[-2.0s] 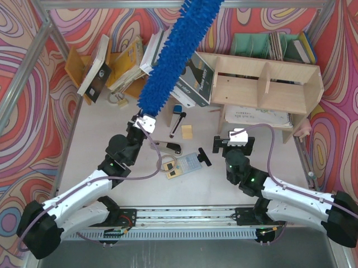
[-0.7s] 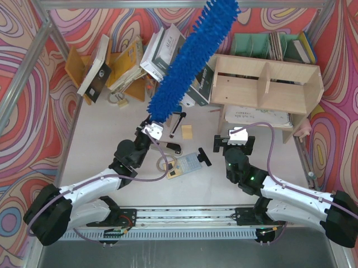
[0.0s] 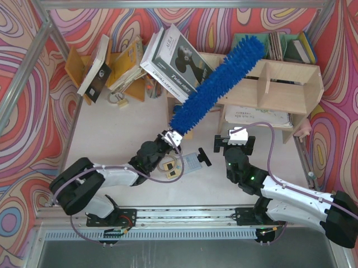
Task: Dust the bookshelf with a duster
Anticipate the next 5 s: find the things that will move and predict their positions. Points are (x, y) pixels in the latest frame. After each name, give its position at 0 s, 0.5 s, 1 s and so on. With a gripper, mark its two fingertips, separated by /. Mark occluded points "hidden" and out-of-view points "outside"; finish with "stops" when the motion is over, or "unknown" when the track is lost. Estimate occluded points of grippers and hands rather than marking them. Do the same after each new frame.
blue fluffy duster: (214, 88) (215, 84) (174, 59) (181, 61) (186, 61) (192, 61) (174, 56) (185, 56) (209, 62) (218, 71) (235, 79)
robot's left gripper: (171, 129)/(175, 133) (171, 127)/(176, 131) (150, 115)/(155, 117) (156, 120)/(162, 122) (174, 135)/(179, 138) (176, 127)/(181, 129) (164, 123)/(170, 124) (171, 112)/(178, 113) (194, 121)/(200, 123) (194, 129)/(200, 131) (207, 137)/(213, 140)

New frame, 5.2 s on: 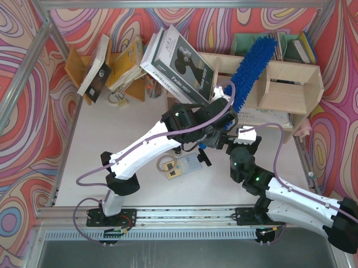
blue fluffy duster: (244, 83) (209, 59) (210, 60) (188, 58) (202, 55) (217, 51) (221, 65) (226, 72) (251, 83) (238, 74) (243, 73)
robot's left gripper: (208, 137)/(214, 140) (183, 121)/(189, 123) (183, 122)/(189, 124) (161, 117)/(167, 120) (172, 112)/(178, 114) (192, 108)/(198, 110) (192, 122)/(199, 124) (198, 127)/(204, 129) (210, 135)/(215, 139) (194, 126)/(200, 129) (203, 130)/(209, 133)
robot's right gripper: (225, 133)/(245, 135) (225, 133)/(245, 135) (225, 133)/(245, 135) (225, 133)/(245, 135) (225, 133)/(245, 136) (224, 134)/(245, 136) (225, 134)/(245, 136) (225, 134)/(245, 136) (225, 133)/(245, 136) (228, 134)/(248, 137) (247, 141)/(266, 150)

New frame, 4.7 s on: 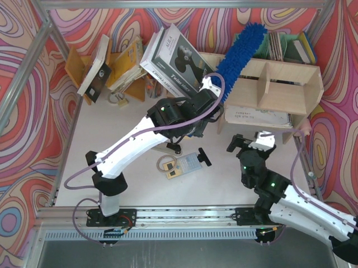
blue fluffy duster: (232, 69) (252, 76) (272, 83) (274, 74) (279, 79) (283, 84) (281, 83) (281, 90) (283, 98) (256, 92) (228, 100)
robot's left gripper: (194, 124)/(200, 127) (210, 135)/(215, 139) (215, 142)/(219, 147) (218, 120)/(223, 125) (220, 122)/(224, 127) (226, 134)/(230, 139) (221, 127)/(225, 132) (219, 124)/(224, 129) (223, 136)/(227, 141) (189, 139)/(194, 144) (182, 159)/(187, 162)
robot's right gripper: (236, 136)/(256, 142) (254, 144)/(271, 155) (258, 146)/(274, 159) stops

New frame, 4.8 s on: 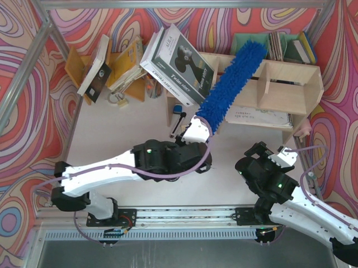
blue fluffy duster: (228, 90) (227, 116) (228, 115) (229, 114) (230, 113) (224, 113) (219, 113) (219, 115) (223, 115) (214, 114) (221, 108)
robot's left gripper: (183, 152)/(189, 155) (186, 168)/(191, 172) (186, 170)/(192, 174) (190, 173)/(195, 177) (188, 171)/(193, 175) (191, 174)/(196, 178) (184, 169)/(190, 173) (185, 170)/(190, 174) (190, 171)/(195, 174) (176, 168)/(181, 171) (186, 162)/(192, 165)

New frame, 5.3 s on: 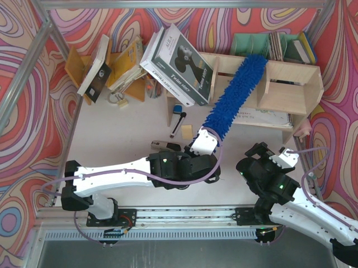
blue fluffy duster: (230, 103) (230, 110) (229, 114) (221, 109) (227, 106) (244, 110) (265, 118) (272, 119) (269, 118) (273, 114) (271, 113)
robot's left gripper: (192, 162)/(197, 165) (191, 169)/(197, 173) (192, 167)/(198, 170) (187, 169)/(192, 173) (187, 166)/(193, 168) (195, 167)/(200, 170) (208, 165)/(213, 169) (216, 165)/(220, 170) (214, 164)/(218, 169) (217, 163)/(222, 167) (221, 160)/(226, 165)

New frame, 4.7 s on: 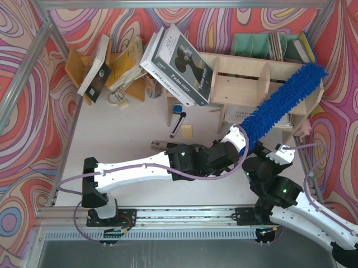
blue fluffy duster: (276, 109) (268, 116) (276, 107) (274, 112) (268, 121) (265, 123) (262, 112) (263, 111) (266, 114) (269, 110) (260, 117)
robot's left gripper: (220, 159)/(224, 163) (219, 162)/(224, 166) (227, 153)/(232, 157) (219, 163)/(223, 168) (215, 167)/(219, 172) (210, 170)/(214, 175) (212, 165)/(217, 170) (216, 161)/(221, 165) (218, 162)/(223, 166) (221, 165)/(226, 170) (212, 168)/(218, 172)

